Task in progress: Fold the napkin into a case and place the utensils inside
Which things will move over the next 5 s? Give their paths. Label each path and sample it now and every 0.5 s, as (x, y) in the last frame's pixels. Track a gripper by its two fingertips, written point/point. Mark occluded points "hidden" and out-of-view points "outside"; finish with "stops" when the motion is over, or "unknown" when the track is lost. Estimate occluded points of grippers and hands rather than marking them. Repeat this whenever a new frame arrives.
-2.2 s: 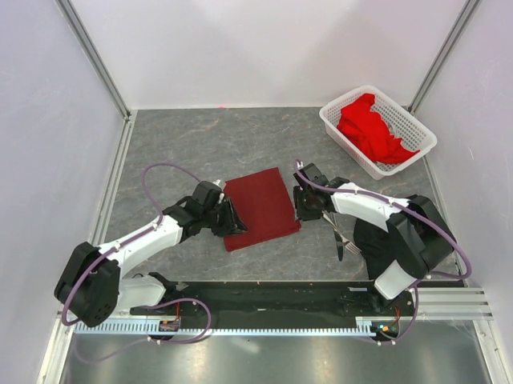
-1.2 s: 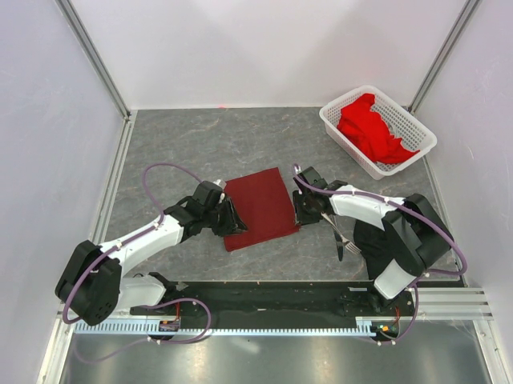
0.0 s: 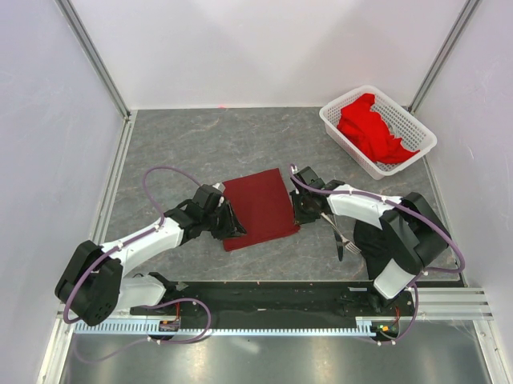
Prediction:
robot's left gripper: (241, 233)/(245, 232) (238, 234)/(241, 233) (231, 239)/(233, 238) (228, 245)/(228, 245) (228, 245)/(228, 245) (227, 244)/(227, 244) (224, 245)/(224, 245) (224, 246)/(224, 246) (217, 240)/(222, 237) (226, 207)/(231, 204) (226, 189)/(233, 185)
robot's right gripper: (295, 223)/(297, 223) (294, 221)/(294, 221) (273, 205)/(273, 205) (241, 193)/(241, 193) (232, 186)/(232, 186) (229, 186)/(229, 186) (228, 186)/(228, 186) (225, 187)/(225, 187) (220, 182)/(222, 182) (247, 174)/(258, 175) (266, 177)/(272, 178)

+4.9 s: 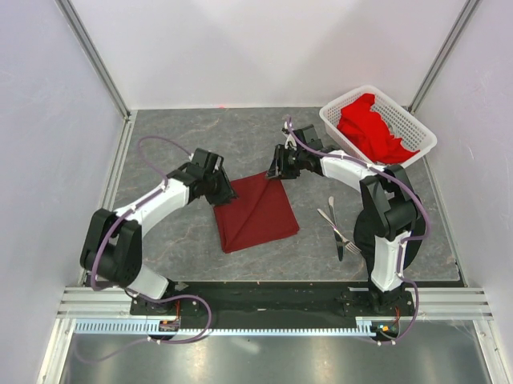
robot's left gripper: (230, 201)/(237, 197) (210, 177)/(218, 175) (213, 185)/(220, 184) (217, 187)/(222, 187) (218, 187)/(218, 187) (214, 189)/(214, 189) (214, 187)/(214, 187) (208, 185)/(215, 184) (227, 222)/(227, 222) (230, 236)/(230, 236) (230, 244)/(230, 244)
robot's right gripper: (267, 177)/(273, 178) (265, 179)/(271, 179) (265, 179)/(270, 180) (264, 179)/(270, 179) (261, 182)/(267, 182) (260, 187)/(263, 188) (256, 178)/(259, 178) (260, 180)/(262, 180) (258, 180)/(260, 181) (245, 197)/(247, 197) (244, 206)/(246, 206)

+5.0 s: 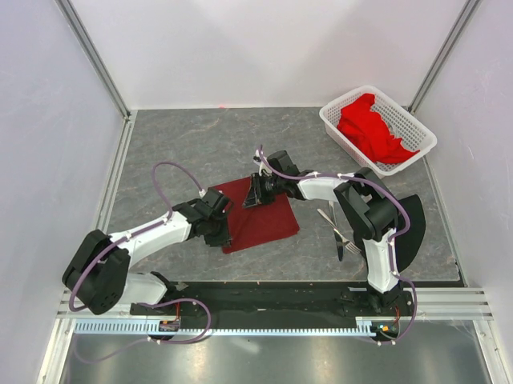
dark red napkin: (253, 210) (253, 210) (253, 210) (253, 208) (253, 208) (253, 208) (253, 209) (253, 208) (254, 208) (259, 205) (265, 201)
robot's left gripper: (230, 244)/(230, 244) (231, 237)/(231, 237) (229, 240)/(229, 240) (234, 230)/(236, 229) (241, 218)/(242, 218) (242, 216)/(243, 216) (240, 224)/(241, 224) (227, 201)/(231, 200) (218, 202)/(221, 200) (221, 210)/(226, 207) (240, 187)/(241, 187)
robot's right gripper: (244, 206)/(246, 206) (248, 199)/(249, 199) (258, 179)/(260, 179) (258, 177)/(260, 178) (249, 203)/(252, 203) (251, 196)/(254, 196) (256, 187)/(258, 188) (258, 177)/(263, 177) (257, 226)/(261, 224) (281, 214)/(285, 213) (283, 207)/(293, 205)

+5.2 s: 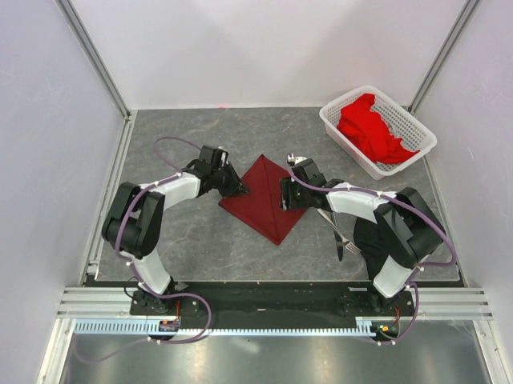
dark red napkin: (268, 200) (263, 203) (257, 206) (257, 205) (257, 205) (257, 205) (257, 204) (257, 204) (257, 204) (256, 204) (243, 206)
robot's left gripper: (248, 191)/(248, 191) (242, 205)/(242, 205) (221, 195)/(226, 191) (211, 208)/(216, 203) (213, 211)/(218, 206) (212, 211)/(216, 206) (210, 219)/(217, 211) (209, 216)/(220, 205) (207, 215)/(218, 204) (211, 208)/(217, 202) (211, 204)/(211, 204)
robot's right gripper: (280, 206)/(293, 204) (269, 210)/(282, 206) (263, 229)/(280, 219) (247, 244)/(256, 234) (248, 249)/(254, 241) (248, 253)/(253, 245) (249, 246)/(249, 246) (250, 240)/(250, 240) (249, 237)/(249, 237) (249, 234)/(249, 234) (245, 234)/(245, 234)

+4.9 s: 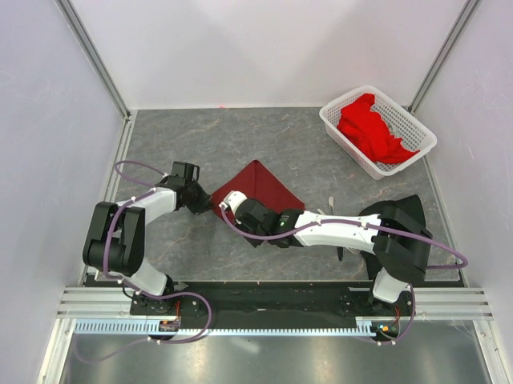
dark red napkin: (256, 204) (177, 217) (166, 227) (200, 228) (212, 227) (218, 228) stops
robot's left gripper: (213, 205)/(213, 205) (172, 189)/(172, 189) (174, 174)/(174, 174) (225, 188)/(225, 188) (232, 175)/(248, 167) (247, 220)/(260, 219) (253, 240)/(261, 239) (252, 246)/(258, 245) (252, 248)/(253, 248) (256, 245)/(256, 245) (255, 241)/(261, 240)
robot's right gripper: (247, 234)/(247, 234) (194, 248)/(194, 248) (186, 241)/(186, 241) (241, 244)/(241, 244) (256, 248)/(259, 247) (259, 221)/(266, 220) (263, 244)/(267, 243) (262, 245)/(266, 244) (260, 248)/(263, 247) (259, 250)/(259, 250) (261, 249)/(264, 249)

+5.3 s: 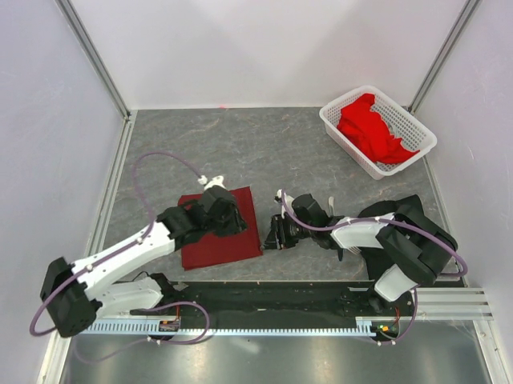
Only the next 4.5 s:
dark red napkin: (218, 228) (219, 228) (229, 231) (231, 232) (231, 232) (231, 231) (235, 228) (241, 223) (247, 217) (249, 216)
robot's left gripper: (239, 227)/(246, 225) (199, 212)/(207, 206) (201, 205)/(208, 199) (191, 192)/(196, 187) (198, 197)/(200, 195) (198, 196)/(200, 193) (198, 184)/(204, 178) (208, 198)/(217, 192) (201, 204)/(211, 197) (172, 204)/(179, 193)
robot's right gripper: (261, 249)/(267, 247) (257, 247)/(258, 246) (268, 248)/(274, 247) (249, 197)/(264, 195) (257, 190)/(264, 189) (267, 186)/(267, 186) (262, 202)/(273, 201) (267, 214)/(267, 214) (280, 192)/(298, 188) (230, 242)/(240, 233)

